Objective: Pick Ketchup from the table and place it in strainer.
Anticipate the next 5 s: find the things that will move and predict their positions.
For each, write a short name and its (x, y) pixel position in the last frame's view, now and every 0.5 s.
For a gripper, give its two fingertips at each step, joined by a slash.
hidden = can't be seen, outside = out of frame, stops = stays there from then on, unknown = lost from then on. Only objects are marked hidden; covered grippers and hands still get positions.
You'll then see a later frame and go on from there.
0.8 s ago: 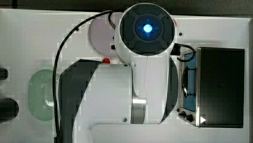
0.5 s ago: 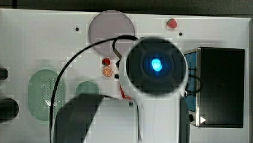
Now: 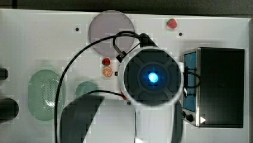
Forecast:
red ketchup bottle: (125, 83) (125, 83) (125, 83) (125, 83) (125, 83) (125, 82) (116, 78) (103, 73) (81, 76) (48, 91) (42, 93)
robot gripper: (126, 66)/(154, 86) (123, 62)/(143, 73) (120, 78)/(139, 80) (118, 80)/(136, 80) (119, 81)/(132, 80) (120, 80)/(131, 79) (110, 78)/(122, 77) (96, 75)/(110, 73) (73, 79)/(89, 78) (41, 95)/(55, 95) (36, 97)/(48, 98)

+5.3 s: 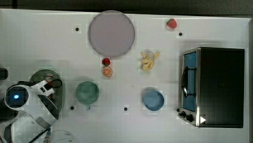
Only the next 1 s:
robot gripper: (42, 95)/(53, 96) (36, 94)/(56, 98) (36, 84)/(63, 98)

